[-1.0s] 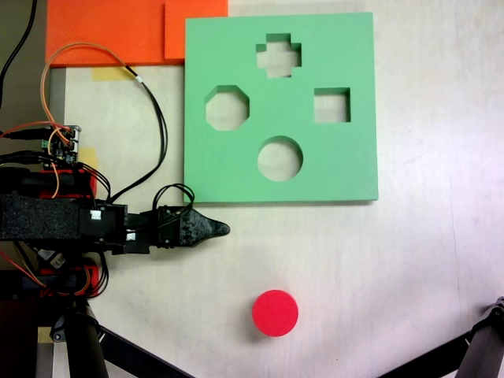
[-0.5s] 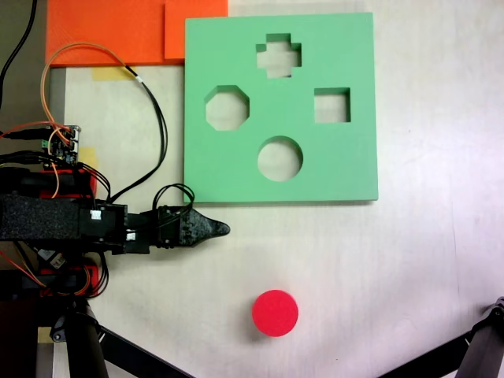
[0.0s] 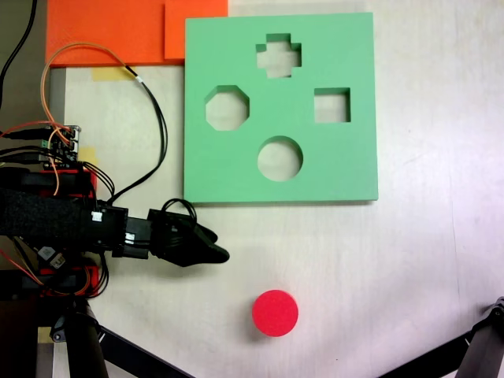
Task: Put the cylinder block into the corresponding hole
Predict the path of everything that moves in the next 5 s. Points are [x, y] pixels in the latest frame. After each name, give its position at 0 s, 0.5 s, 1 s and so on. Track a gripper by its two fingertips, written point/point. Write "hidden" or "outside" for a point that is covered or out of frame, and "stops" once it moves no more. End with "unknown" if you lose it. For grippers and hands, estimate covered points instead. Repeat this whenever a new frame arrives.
red cylinder block: [275, 313] [275, 313] [275, 313] [279, 316] [285, 320] [289, 294] [293, 247] [290, 179] [284, 146] [285, 148] [284, 150]
gripper: [234, 256]/[224, 238] [216, 298]/[229, 256] [222, 327]/[242, 266] [255, 357]/[279, 297] [274, 368]/[300, 310] [291, 354]/[308, 314] [300, 319]/[311, 276] [307, 179]/[294, 140] [311, 159]/[293, 125] [315, 161]/[295, 130] [304, 167]/[283, 135]

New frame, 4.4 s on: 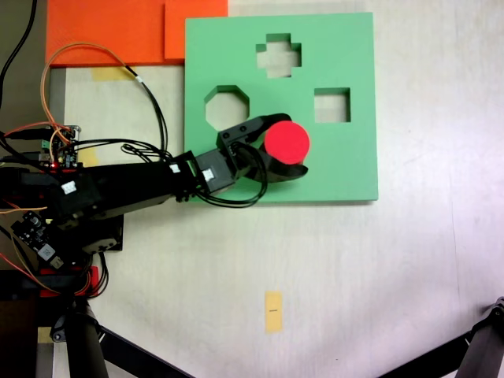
gripper: [314, 161]/[295, 129] [307, 166]/[285, 134] [291, 187]/[261, 139] [300, 190]/[268, 145] [325, 180]/[293, 136] [326, 167]/[304, 134] [308, 171]/[289, 141] [297, 185]/[274, 148] [295, 170]/[281, 136] [277, 234]/[263, 231] [234, 224]/[214, 227]

